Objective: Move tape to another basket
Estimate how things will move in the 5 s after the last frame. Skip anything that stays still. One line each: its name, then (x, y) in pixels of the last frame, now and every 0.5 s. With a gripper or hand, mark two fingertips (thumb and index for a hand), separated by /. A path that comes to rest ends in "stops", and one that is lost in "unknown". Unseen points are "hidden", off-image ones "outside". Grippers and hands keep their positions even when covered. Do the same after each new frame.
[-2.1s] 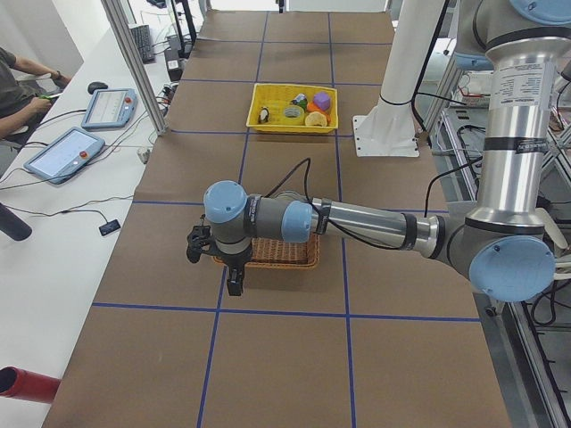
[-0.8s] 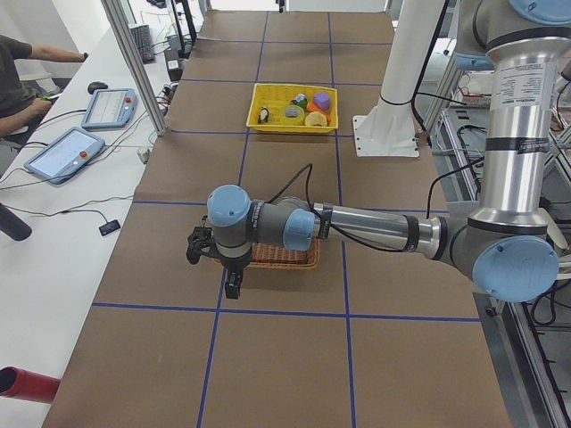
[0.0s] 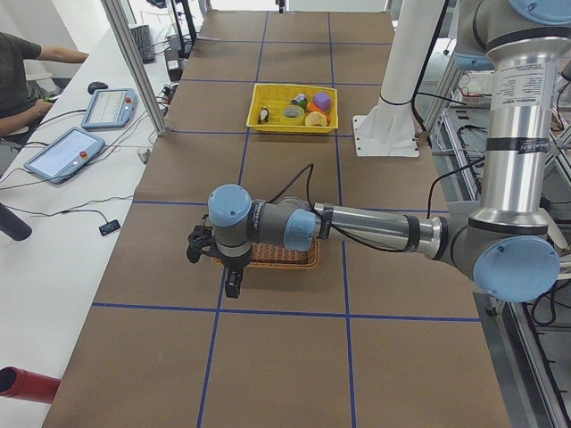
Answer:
yellow tape roll: (294, 114) (294, 114) (294, 114) (294, 114) (294, 114) (294, 114) (294, 114) (294, 114) (292, 113) (289, 112) (286, 104)
hand on the right: (85, 59)/(88, 56) (83, 60)/(87, 59) (82, 62)/(85, 60) (80, 64)/(84, 62) (78, 68)/(82, 66) (76, 71)/(80, 69) (75, 73)/(78, 71) (74, 73)/(78, 71) (75, 71)/(79, 68) (77, 67)/(82, 64) (80, 63)/(85, 59)
robot's left gripper: (236, 292)/(243, 262) (241, 297)/(247, 267) (245, 300)/(250, 270) (247, 303)/(252, 272) (248, 304)/(253, 273) (250, 305)/(255, 274) (252, 307)/(255, 276) (252, 307)/(255, 276) (252, 307)/(255, 276) (252, 306)/(255, 275) (249, 286)/(254, 255)
robot's right gripper: (280, 16)/(276, 9) (274, 22)/(268, 16) (269, 39)/(264, 33) (272, 63)/(264, 57) (287, 91)/(277, 84) (289, 101)/(280, 93) (290, 108)/(281, 100) (289, 112)/(281, 105) (286, 115)/(283, 111) (285, 109)/(284, 107) (282, 96)/(282, 95)

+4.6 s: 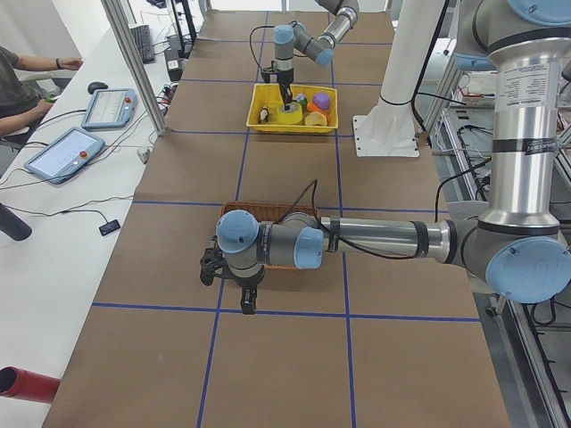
yellow tape roll: (289, 112) (285, 102) (282, 92) (280, 89) (281, 91) (281, 92) (286, 89) (290, 85) (294, 82) (298, 82) (303, 83)
hand on the right: (77, 67)/(82, 63) (80, 63)/(86, 59) (84, 58)/(89, 54) (83, 60)/(89, 55) (79, 67)/(84, 63) stops
robot's left gripper: (252, 305)/(256, 274) (248, 279)/(254, 249) (240, 229)/(249, 202) (241, 192)/(249, 166) (241, 177)/(250, 154) (253, 160)/(256, 135) (266, 136)/(261, 112) (279, 113)/(272, 90) (285, 102)/(279, 79) (288, 98)/(281, 75) (293, 94)/(286, 71)
robot's right gripper: (285, 107)/(284, 105) (282, 95)/(282, 94) (281, 91)/(282, 91) (281, 91)/(282, 92) (281, 95)/(282, 96) (281, 96)/(282, 97) (287, 94)/(288, 96) (291, 93)/(292, 95) (294, 91)/(296, 95) (300, 91)/(302, 95) (303, 93)/(305, 97)

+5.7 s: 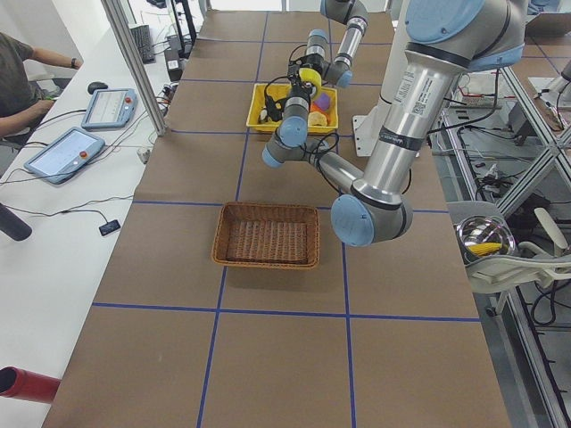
yellow tape roll: (308, 83) (309, 83) (312, 85) (303, 88) (289, 93) (258, 125) (243, 158) (243, 183) (243, 207) (247, 223) (255, 225)
hand on the left: (50, 101)/(54, 104) (39, 121)/(37, 128) (55, 102)/(57, 105) (61, 93)/(64, 95) (62, 88)/(66, 91) (62, 89)/(66, 91) (62, 89)/(65, 92) (62, 90)/(65, 92) (62, 91)/(64, 93) (60, 92)/(63, 94) (56, 96)/(59, 98)
hand on the right: (79, 65)/(83, 62) (77, 68)/(81, 66) (75, 70)/(79, 68) (75, 71)/(79, 69) (76, 71)/(79, 69) (83, 60)/(88, 57) (87, 54)/(92, 50) (86, 56)/(90, 52) (85, 58)/(88, 55) (77, 63)/(80, 61) (59, 73)/(63, 74)
robot's left gripper: (304, 88)/(297, 67) (307, 82)/(302, 68) (306, 78)/(305, 72) (306, 78)/(304, 72) (277, 92)/(276, 87) (251, 123)/(249, 117) (238, 154)/(237, 148) (234, 182)/(233, 176) (234, 209)/(234, 203) (254, 214)/(253, 209) (264, 219)/(263, 214)
robot's right gripper: (307, 94)/(309, 98) (308, 94)/(309, 98) (306, 89)/(311, 99) (300, 77)/(307, 94) (273, 62)/(278, 78) (250, 49)/(253, 58) (247, 37)/(249, 42) (250, 28)/(252, 29) (253, 22)/(253, 19) (260, 23)/(258, 17) (263, 24)/(261, 18)

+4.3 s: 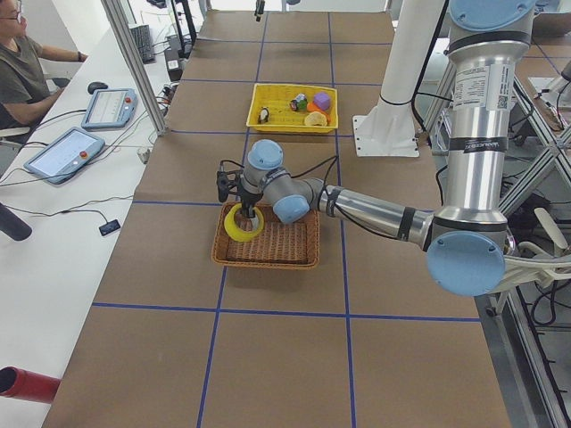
yellow tape roll: (244, 222) (252, 224) (260, 226) (264, 229) (263, 233) (262, 235) (262, 235) (262, 235) hidden hidden hidden
hand on the left: (62, 91)/(64, 93) (57, 95)/(61, 97) (53, 98)/(57, 101) stops
hand on the right: (84, 59)/(87, 56) (66, 69)/(70, 69) (49, 80)/(53, 81) (39, 85)/(43, 88) (37, 86)/(41, 89) stops
robot's left gripper: (247, 212)/(246, 207) (261, 217)/(260, 212) (264, 219)/(263, 214) (262, 223)/(261, 219) (263, 226)/(262, 221) (262, 226)/(261, 220) (263, 228)/(261, 217) (257, 206)/(256, 186) (238, 217)/(246, 193) (222, 275)/(236, 249) (221, 297)/(235, 269)
robot's right gripper: (257, 23)/(256, 17) (263, 25)/(261, 19) (263, 20)/(261, 14) (264, 19)/(261, 12) (266, 18)/(262, 11) (265, 18)/(262, 11) (265, 17)/(262, 10) (266, 14)/(263, 7) (264, 8)/(262, 0) (268, 4)/outside (270, 5)/outside

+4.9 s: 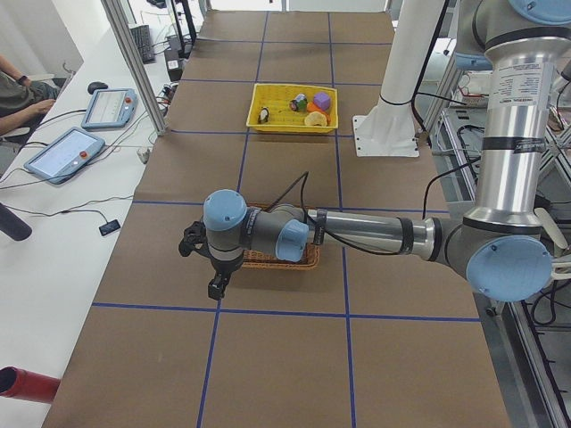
hand on the left: (51, 100)/(55, 103) (48, 104)/(52, 107) (45, 108)/(49, 111) stops
hand on the right: (32, 86)/(37, 89) (39, 83)/(44, 87) (46, 80)/(50, 84) (53, 78)/(56, 82) (60, 79)/(64, 80) (68, 79)/(72, 78) stops
robot's left gripper: (221, 295)/(236, 266) (221, 302)/(235, 273) (222, 303)/(235, 274) (228, 301)/(240, 271) (232, 298)/(242, 268) (230, 294)/(241, 265) (226, 281)/(238, 253) (230, 288)/(241, 259) (231, 291)/(242, 262) (237, 292)/(247, 263) (237, 292)/(248, 262)

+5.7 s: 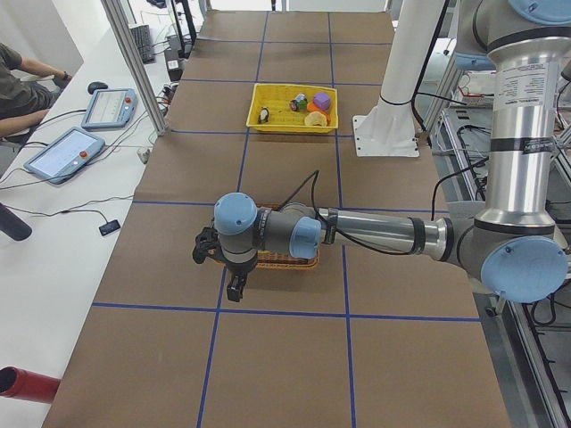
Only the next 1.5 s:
robot's left gripper: (239, 297)/(250, 267) (243, 307)/(252, 277) (242, 307)/(250, 276) (244, 311)/(252, 280)

